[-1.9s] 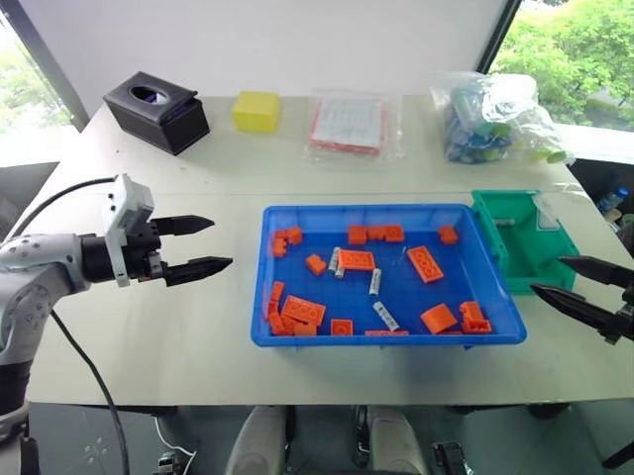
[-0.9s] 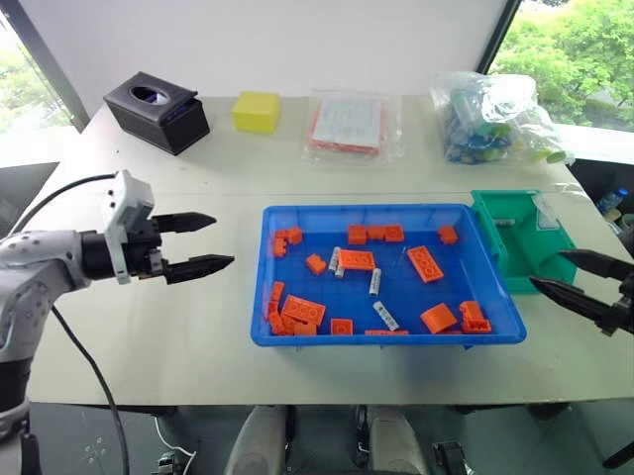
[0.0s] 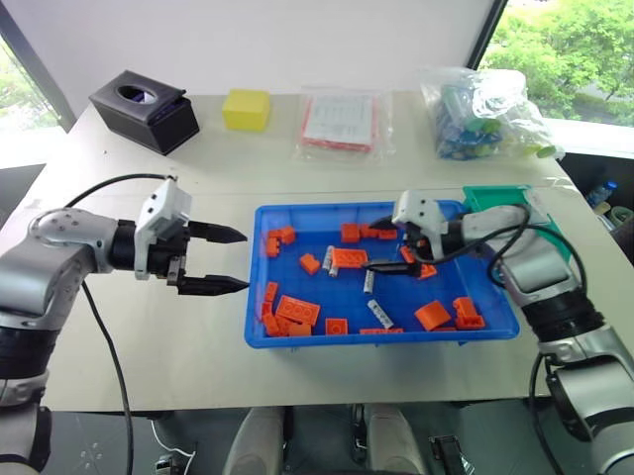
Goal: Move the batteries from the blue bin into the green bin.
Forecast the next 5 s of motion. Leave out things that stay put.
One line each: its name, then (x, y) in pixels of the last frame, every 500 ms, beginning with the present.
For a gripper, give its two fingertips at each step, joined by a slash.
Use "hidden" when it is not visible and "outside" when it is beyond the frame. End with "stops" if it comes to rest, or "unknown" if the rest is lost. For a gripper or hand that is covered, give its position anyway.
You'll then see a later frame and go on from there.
flat orange building brick: (350, 258) (370, 243) (391, 229) (411, 236) (415, 247) (415, 254) stops
white battery: (328, 257) (328, 257) (328, 257) (325, 257) (325, 257) (323, 257) (322, 257) (322, 256) (372, 183) (508, 221) (497, 248)
left gripper: (248, 238)/(250, 285) (248, 236)/(250, 283) (248, 234)/(250, 281) (248, 232)/(251, 279) (251, 225)/(255, 273) (254, 221)/(259, 268) (254, 221)/(259, 268) (255, 221)/(260, 267) (256, 217)/(261, 264) (262, 218)/(265, 265) (262, 216)/(265, 263)
right gripper: (369, 226)/(361, 265) (382, 220)/(375, 252) (395, 214)/(390, 238) (410, 228)/(406, 246) (361, 221)/(355, 250) (328, 224)/(320, 256) (327, 235)/(318, 264) (326, 244)/(316, 269) (379, 173)/(360, 198) (520, 211)/(494, 231) (461, 162)/(429, 195)

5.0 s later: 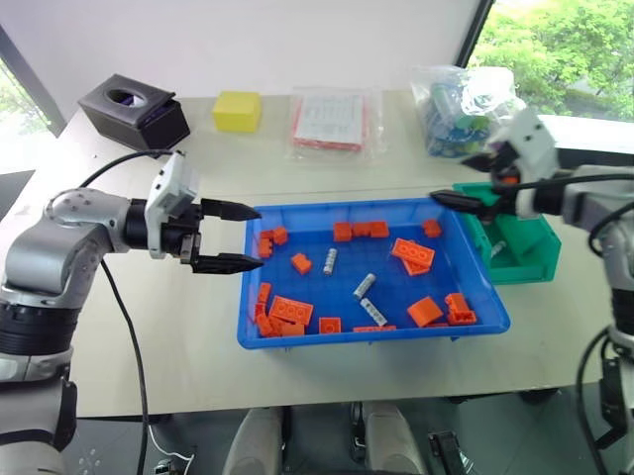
white battery: (330, 261) (330, 261) (364, 230) (398, 198) (487, 206) hidden (489, 221) (490, 221) (489, 221) hidden (490, 221)
white battery: (365, 286) (365, 286) (365, 286) (366, 286) (366, 286) (365, 286) (366, 286) (368, 287) (394, 266) (490, 196) hidden
white battery: (373, 312) (373, 312) (374, 312) (375, 312) (374, 312) (374, 312) (375, 312) (378, 313) (387, 311) (399, 307) (398, 306)
left gripper: (262, 216)/(265, 263) (261, 217)/(265, 264) (261, 215)/(265, 263) (261, 214)/(265, 261) (265, 213)/(268, 260) (267, 211)/(271, 258) (266, 210)/(270, 258) (266, 210)/(269, 258) (266, 207)/(271, 255) (268, 204)/(272, 251) (273, 203)/(276, 250)
right gripper: (461, 162)/(429, 195) (351, 227)/(338, 261) (379, 205)/(362, 235) (407, 183)/(387, 209) (499, 197)/(473, 216) (469, 186)/(440, 212) (414, 228)/(385, 254) (379, 267)/(354, 293) (401, 255)/(379, 274) (510, 190)/(475, 208) (525, 206)/(482, 234)

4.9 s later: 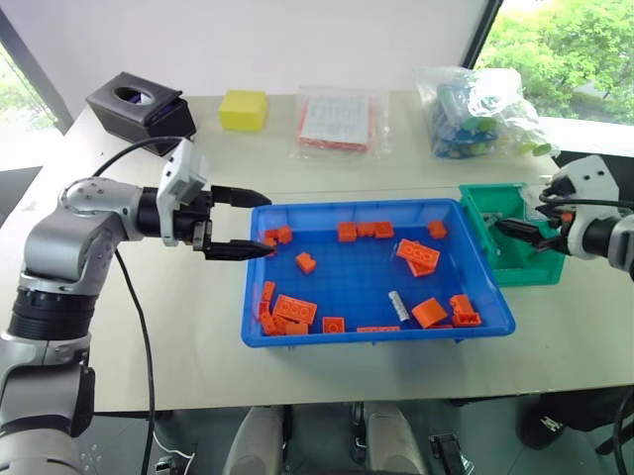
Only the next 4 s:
white battery: (398, 306) (399, 306) (399, 306) (397, 306) (394, 306) (391, 305) (428, 276) (475, 241) (516, 224)
curved orange block: (429, 313) (430, 313) (431, 313) (435, 310) (439, 302) (439, 307) stops
left gripper: (272, 202)/(275, 249) (277, 206)/(279, 254) (281, 208)/(282, 258) (282, 208)/(284, 257) (283, 202)/(285, 253) (287, 200)/(289, 250) (288, 199)/(290, 248) stops
right gripper: (539, 196)/(494, 225) (467, 247)/(431, 270) (414, 284)/(385, 306) (403, 282)/(377, 301) (401, 238)/(383, 249) (397, 273)/(378, 287) (431, 256)/(414, 268) (475, 225)/(461, 235) (513, 212)/(502, 219)

